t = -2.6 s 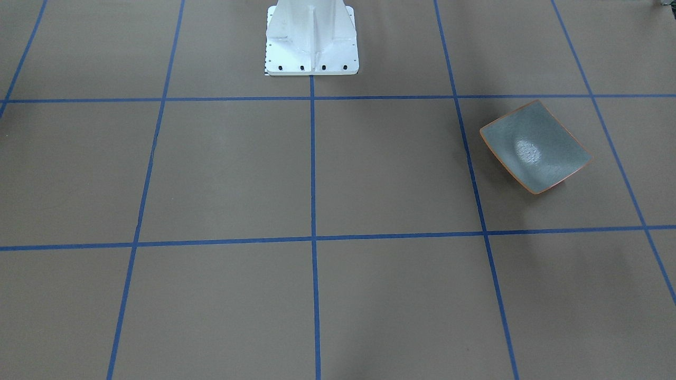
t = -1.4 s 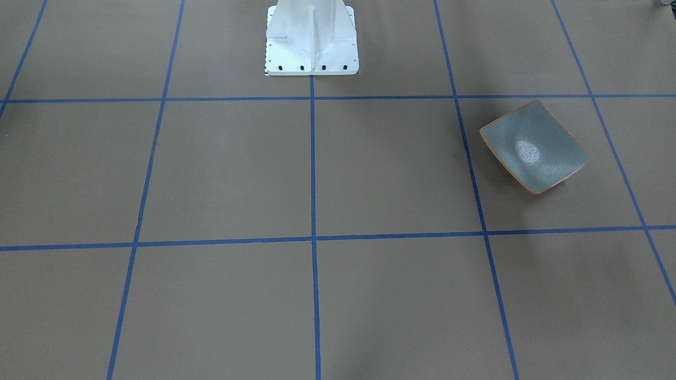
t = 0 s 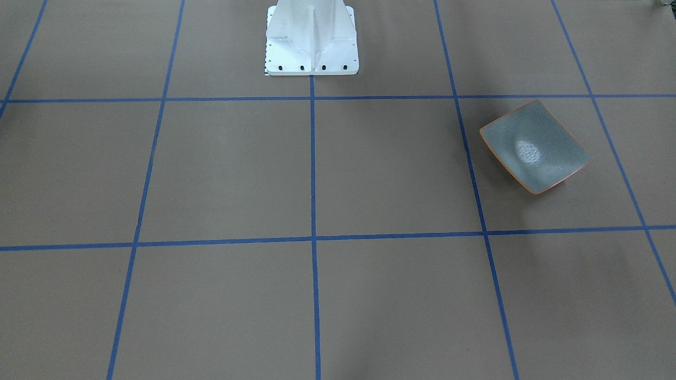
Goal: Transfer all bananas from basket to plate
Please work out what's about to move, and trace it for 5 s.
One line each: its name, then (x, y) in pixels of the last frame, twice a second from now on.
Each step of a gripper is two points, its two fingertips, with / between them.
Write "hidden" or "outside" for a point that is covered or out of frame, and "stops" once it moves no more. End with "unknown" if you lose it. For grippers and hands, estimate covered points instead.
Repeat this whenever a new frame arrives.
curved yellow banana: hidden hidden hidden hidden hidden hidden (172, 262) (200, 239) (238, 209) (276, 178) (284, 171)
robot's left gripper: outside outside outside outside outside outside (622, 225)/(586, 227) (497, 219)/(467, 218) (412, 199)/(390, 193) (350, 171)/(334, 163) (320, 157)/(307, 147)
robot's right gripper: outside outside outside outside outside outside (146, 234)/(126, 238) (233, 182)/(215, 185) (266, 152)/(248, 156) (279, 140)/(261, 145) (283, 136)/(264, 142)

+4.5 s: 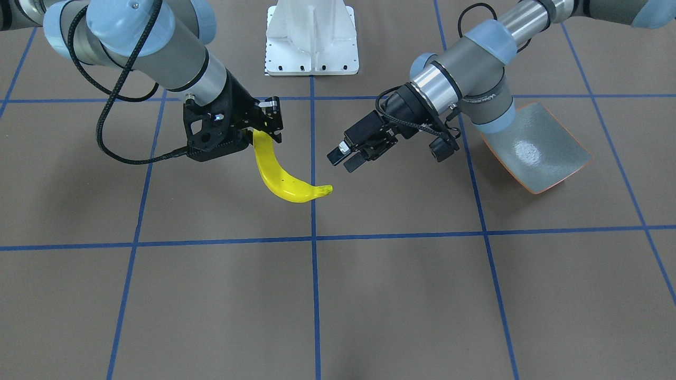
curved yellow banana: (280, 175) (284, 170) (288, 165) (290, 161) (290, 158) (290, 154) (289, 154) (288, 154) (288, 154) (288, 154) (307, 159)
robot's left gripper: (346, 170)/(331, 162) (318, 156)/(305, 146) (300, 151)/(288, 140) (294, 153)/(282, 141) (297, 160)/(285, 149) (298, 163)/(286, 151) (292, 167)/(281, 157) (289, 168)/(279, 160) (286, 169)/(279, 163) (285, 168)/(279, 164) (287, 172)/(282, 169)
robot's right gripper: (279, 140)/(261, 145) (283, 136)/(265, 142) (287, 128)/(269, 134) (289, 120)/(271, 126) (288, 115)/(270, 122) (287, 114)/(270, 121) (287, 113)/(269, 119) (286, 114)/(268, 120) (286, 114)/(268, 121) (293, 110)/(262, 121) (296, 107)/(256, 119)

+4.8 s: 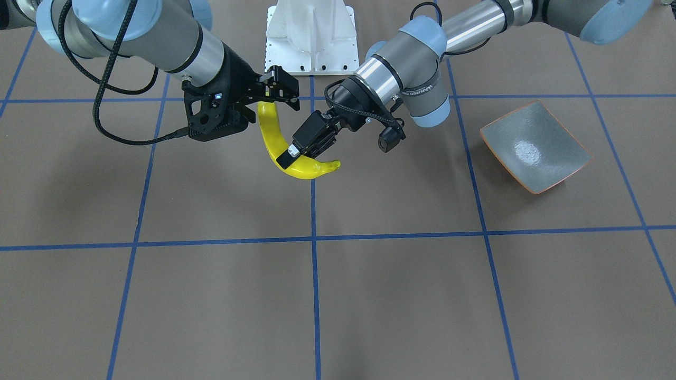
curved yellow banana: (288, 154) (345, 169) (402, 184) (475, 168) (553, 142) (547, 147) (540, 152) stops
robot's left gripper: (285, 169)/(280, 165) (302, 187)/(297, 185) (386, 209)/(379, 211) (490, 174)/(480, 179) (568, 155)/(556, 161) (568, 155)/(554, 162) (557, 161)/(542, 168) (582, 158)/(550, 170) (648, 148)/(607, 155) (662, 143)/(621, 147) (661, 146)/(619, 149)
robot's right gripper: (297, 107)/(257, 119) (289, 103)/(248, 116) (219, 121)/(178, 133) (148, 166)/(105, 175) (102, 194)/(55, 203) (86, 204)/(39, 213) (82, 206)/(35, 216) (65, 213)/(17, 223) (14, 217)/outside outside outside

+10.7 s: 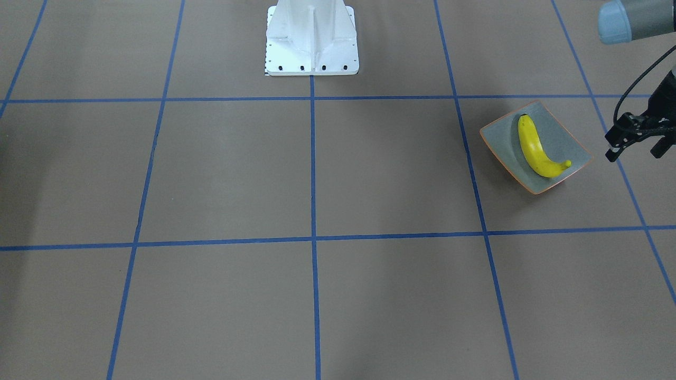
dark-tipped yellow banana: hidden (2, 226) (91, 212) (195, 195) (273, 155) (297, 139) (303, 133) (307, 128) (308, 124) (308, 120) (308, 117)
robot's left gripper: (653, 156)/(610, 159) (635, 167)/(595, 170) (530, 164)/(495, 166) (436, 140)/(402, 139) (391, 120)/(355, 115) (368, 106)/(332, 97) (350, 95)/(315, 81) (335, 90)/(299, 74) (329, 92)/(292, 76) (325, 94)/(288, 79) (324, 98)/(287, 83)
robot's right gripper: outside outside (121, 256)/(102, 260) (211, 210)/(194, 218) (293, 161)/(277, 173) (312, 151)/(297, 163) (316, 147)/(300, 159) (320, 140)/(305, 154) (323, 133)/(307, 147) (323, 129)/(307, 143) (322, 127)/(307, 142)

